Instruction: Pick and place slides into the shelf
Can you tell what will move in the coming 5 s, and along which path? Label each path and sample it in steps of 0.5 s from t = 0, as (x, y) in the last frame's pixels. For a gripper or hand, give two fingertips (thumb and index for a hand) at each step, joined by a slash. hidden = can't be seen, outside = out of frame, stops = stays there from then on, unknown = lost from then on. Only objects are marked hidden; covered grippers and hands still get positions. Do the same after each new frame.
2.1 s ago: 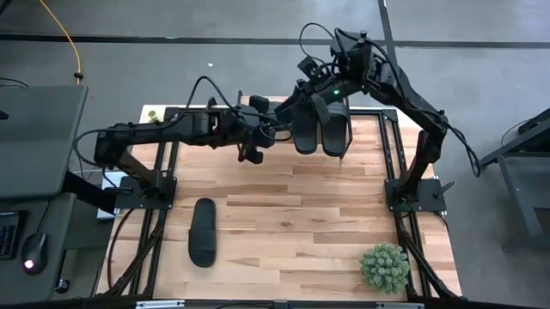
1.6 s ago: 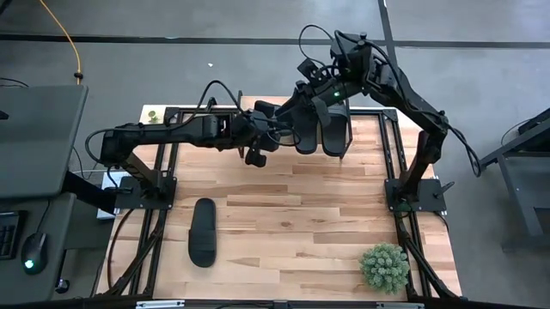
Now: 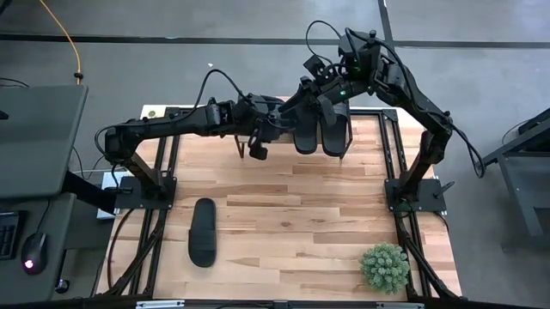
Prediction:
human hand: outside outside outside outside outside outside (188, 307)/(203, 294) (183, 305)/(206, 286) (191, 305)/(214, 287) (193, 303)/(218, 287) (197, 302)/(221, 287)
robot's left gripper: (283, 129)/(282, 132) (279, 140)/(277, 148) (280, 131)/(276, 148) (278, 133)/(274, 153) (283, 137)/(279, 155) (271, 113)/(270, 131) (257, 103)/(256, 120) (257, 102)/(255, 119) (264, 103)/(263, 120) (268, 103)/(267, 120) (270, 99)/(270, 117)

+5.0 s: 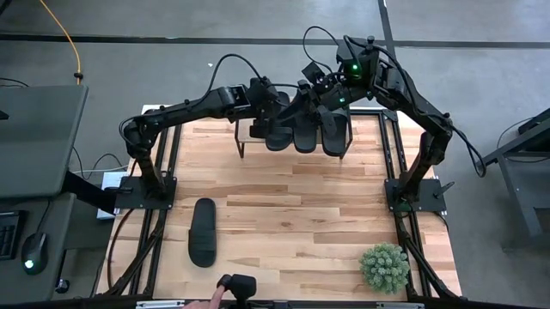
human hand: (197, 302)/(222, 287) (192, 302)/(215, 286) (180, 307)/(190, 298) outside outside outside outside outside outside outside outside
robot's left gripper: (271, 99)/(270, 117) (268, 97)/(268, 114) (255, 88)/(257, 106) (232, 89)/(236, 108) (213, 103)/(219, 123) (211, 138)/(213, 160) (200, 164)/(200, 184) (199, 186)/(199, 205) (201, 208)/(200, 224) (202, 221)/(201, 235) (200, 225)/(200, 238)
robot's right gripper: (280, 125)/(277, 118) (280, 125)/(277, 118) (280, 124)/(277, 117) (280, 124)/(277, 117) (277, 119)/(275, 112) (274, 109)/(275, 104) (280, 121)/(281, 114) (279, 129)/(281, 122) (275, 137)/(276, 130) (273, 143)/(274, 136) (273, 145)/(273, 137)

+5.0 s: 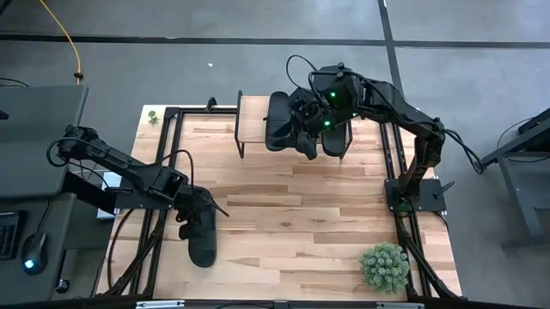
black slide sandal: (203, 233) (203, 233) (203, 235) (203, 237) (203, 239) (202, 242) (202, 240) (213, 227) (219, 188) (219, 169) (229, 167)
robot's left gripper: (200, 225)/(200, 238) (202, 226)/(201, 239) (202, 231)/(202, 243) (200, 244)/(199, 257) (203, 255)/(202, 259) (202, 257)/(202, 258) (198, 258)/(198, 258) (206, 247)/(206, 247) (218, 206)/(218, 206) (220, 187)/(220, 187) (225, 189)/(224, 189)
robot's right gripper: (273, 145)/(273, 137) (273, 145)/(273, 137) (273, 145)/(273, 137) (272, 146)/(273, 138) (271, 144)/(272, 136) (270, 143)/(271, 135) (271, 144)/(271, 135) (272, 154)/(270, 144) (273, 168)/(271, 157) (268, 140)/(270, 132) (257, 128)/(260, 123)

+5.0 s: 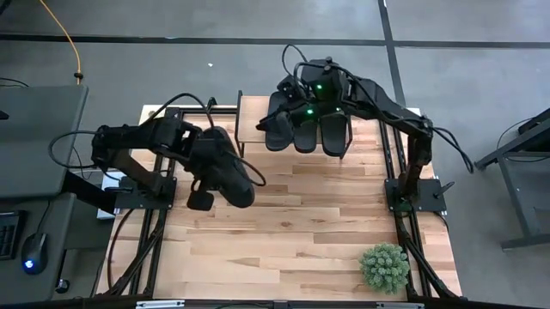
black slide sandal: (229, 167) (238, 164) (241, 164) (243, 164) (246, 164) (243, 165) (243, 166) (242, 168) (245, 164) stops
robot's left gripper: (225, 189)/(224, 189) (234, 187)/(234, 187) (238, 188)/(238, 188) (240, 186)/(239, 187) (242, 185)/(242, 186) stops
robot's right gripper: (257, 128)/(260, 123) (244, 127)/(248, 123) (234, 131)/(239, 126) (232, 129)/(236, 124) (233, 126)/(234, 124) (233, 122)/(233, 121) (231, 121)/(232, 121) (232, 128)/(236, 123) (233, 128)/(236, 123) (232, 133)/(236, 128) (234, 132)/(236, 129)

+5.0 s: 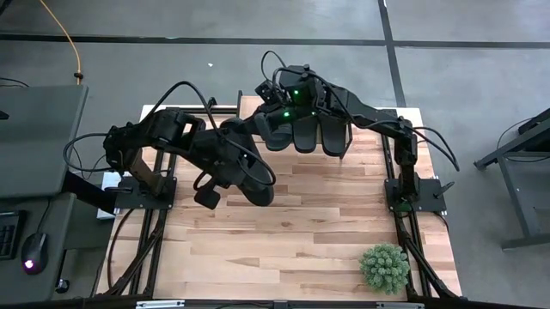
black slide sandal: (247, 162) (246, 160) (247, 152) (245, 137) (243, 122) (242, 108) (242, 95) (241, 85) (238, 86) (235, 88) (234, 88)
robot's left gripper: (244, 183)/(244, 183) (244, 181)/(244, 182) (249, 163)/(242, 178) (248, 145)/(242, 163) (246, 128)/(243, 144) (248, 121)/(245, 139) (245, 120)/(243, 137) (246, 120)/(243, 135) (247, 120)/(243, 136) (244, 118)/(242, 131) (242, 121)/(241, 122)
robot's right gripper: (234, 132)/(236, 129) (235, 128)/(235, 128) (236, 121)/(237, 120) (239, 91)/(240, 91) (243, 64)/(243, 64) (239, 75)/(239, 75) (245, 54)/(245, 54) (249, 41)/(249, 41) (246, 44)/(245, 44) (243, 48)/(243, 48) (243, 49)/(242, 50)

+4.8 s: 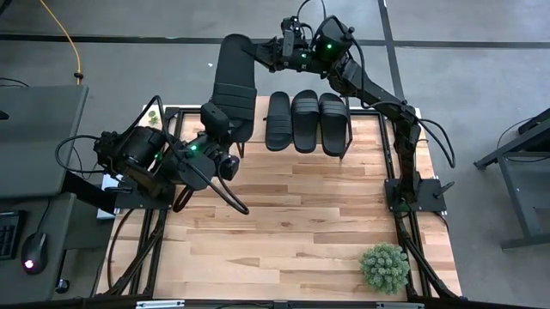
black slide sandal: (234, 88) (234, 88) (234, 87) (231, 97) (240, 100) (243, 103) (235, 105) (232, 107) (247, 112) (250, 111) (253, 110)
robot's left gripper: (242, 120)/(242, 125) (241, 120)/(241, 122) (241, 120)/(241, 123) (237, 118)/(237, 120) (253, 117)/(253, 119) (253, 113)/(253, 115) (231, 99)/(231, 101) (242, 114)/(242, 116) (254, 120)/(254, 122) (254, 109)/(254, 110) (260, 114)/(260, 116)
robot's right gripper: (243, 49)/(242, 50) (243, 49)/(242, 50) (251, 41)/(248, 44) (269, 20)/(265, 24) (263, 31)/(259, 33) (270, 32)/(263, 35) (275, 30)/(269, 32) (272, 32)/(266, 35) (266, 38)/(262, 41) stops

